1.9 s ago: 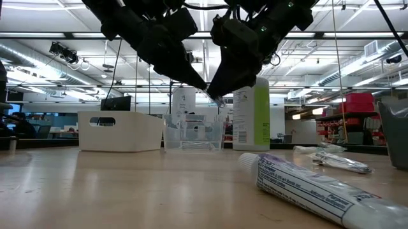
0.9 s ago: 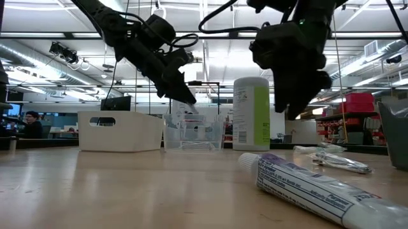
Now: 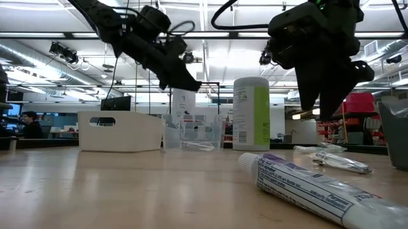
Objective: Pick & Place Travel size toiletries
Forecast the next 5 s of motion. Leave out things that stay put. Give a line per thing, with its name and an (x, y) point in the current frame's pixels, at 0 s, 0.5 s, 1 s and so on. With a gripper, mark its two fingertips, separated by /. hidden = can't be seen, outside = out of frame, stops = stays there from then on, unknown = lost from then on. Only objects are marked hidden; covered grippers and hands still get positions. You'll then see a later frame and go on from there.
white and purple toothpaste tube: (326, 191) (326, 191) (326, 191) (326, 191) (326, 191) (326, 191) (326, 191) (326, 191) (326, 191) (305, 170) (214, 88)
robot's left gripper: (198, 89)/(200, 88) (178, 43)/(178, 40) (160, 56)/(160, 53) (161, 59)/(160, 57) (161, 60)/(161, 58) (159, 54)/(158, 49) (144, 15)/(140, 8) outside outside outside (144, 32)/(139, 24)
robot's right gripper: (307, 112)/(323, 120) (319, 116)/(332, 120) (314, 115)/(316, 113) (307, 118)/(311, 117) (269, 102)/(275, 109) outside/(225, 3) outside (258, 80)/(273, 114) (260, 180)/(272, 188) (248, 178)/(251, 179) (189, 88)/(192, 92)

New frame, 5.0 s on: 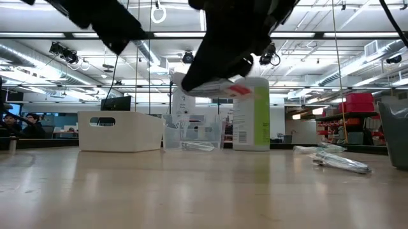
white and purple toothpaste tube: (214, 88) (207, 88) (201, 89) (191, 93) (157, 98) hidden hidden hidden hidden hidden hidden
robot's left gripper: (144, 32)/(139, 24) (168, 74)/(167, 60) (176, 79)/(178, 65) (177, 78)/(177, 73) (147, 93)/(147, 88) outside outside outside outside (113, 2)/outside (117, 37)/(107, 34)
robot's right gripper: (189, 88)/(192, 92) (183, 83)/(184, 82) (175, 78)/(177, 77) (174, 81)/(178, 80) (186, 90)/(197, 92) (187, 90)/(198, 93) (187, 91)/(198, 93) (185, 91)/(196, 94) (202, 106)/(212, 108) (303, 134)/(315, 130) (307, 142)/(327, 140)

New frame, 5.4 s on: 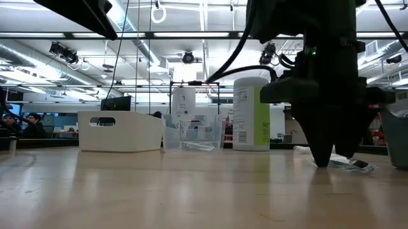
silvery wrapped packet: (344, 163) (281, 137) (219, 111) (197, 128) (199, 146) stops
grey plastic bin: (402, 134) (392, 135) (383, 136) (379, 137) stops
robot's left gripper: (115, 38)/(105, 33) (115, 38)/(105, 33) (116, 37)/(104, 33) (117, 35)/(106, 30) (118, 35)/(108, 31) (118, 35)/(109, 30) (123, 29)/(114, 23) (126, 22)/(116, 16) (131, 13)/(122, 6) stops
robot's right gripper: (325, 169)/(345, 166) (306, 166)/(309, 166) (240, 123)/(243, 124) (178, 76)/(180, 78) (196, 108)/(201, 109) (215, 78)/(220, 77) (296, 79)/(298, 77) (323, 127)/(323, 123) (313, 139)/(310, 135) (314, 155)/(309, 151) (324, 148)/(324, 148)

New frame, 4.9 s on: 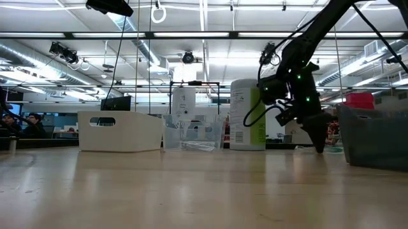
plastic-wrapped toothbrush: (321, 149) (316, 120) (272, 90) (227, 60) (200, 43) (198, 45) (184, 49) (152, 68) (131, 91) hidden hidden
robot's left gripper: (131, 13)/(122, 5) (131, 13)/(122, 5) (143, 14)/(138, 8) (178, 14)/(176, 3) (203, 48)/(205, 39) (206, 48)/(207, 46) (197, 61)/(197, 60) (149, 73)/(150, 73) (125, 107)/(126, 107) (122, 116)/(125, 116) (136, 104)/(138, 104)
robot's right gripper: (320, 152)/(320, 152) (310, 122)/(310, 122) (222, 40)/(222, 41) (196, 15)/(196, 17) (194, 16)/(194, 18) (194, 16)/(194, 18) (200, 35)/(200, 40) (204, 44)/(205, 50) stops

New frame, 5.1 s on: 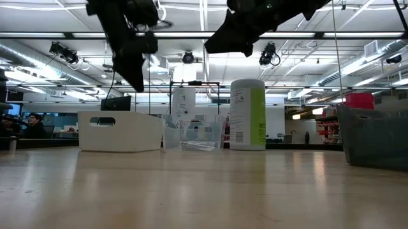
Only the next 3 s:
robot's left gripper: (140, 94)/(141, 94) (130, 32)/(130, 31) (112, 6)/(111, 4) (101, 13)/(99, 11) (108, 28)/(106, 26) (111, 39)/(110, 38) (112, 43)/(110, 41)
robot's right gripper: (204, 46)/(206, 50) (247, 18)/(246, 20) outside outside/(334, 0) (336, 24)/(333, 26) (333, 30)/(331, 31) (324, 39)/(322, 40)

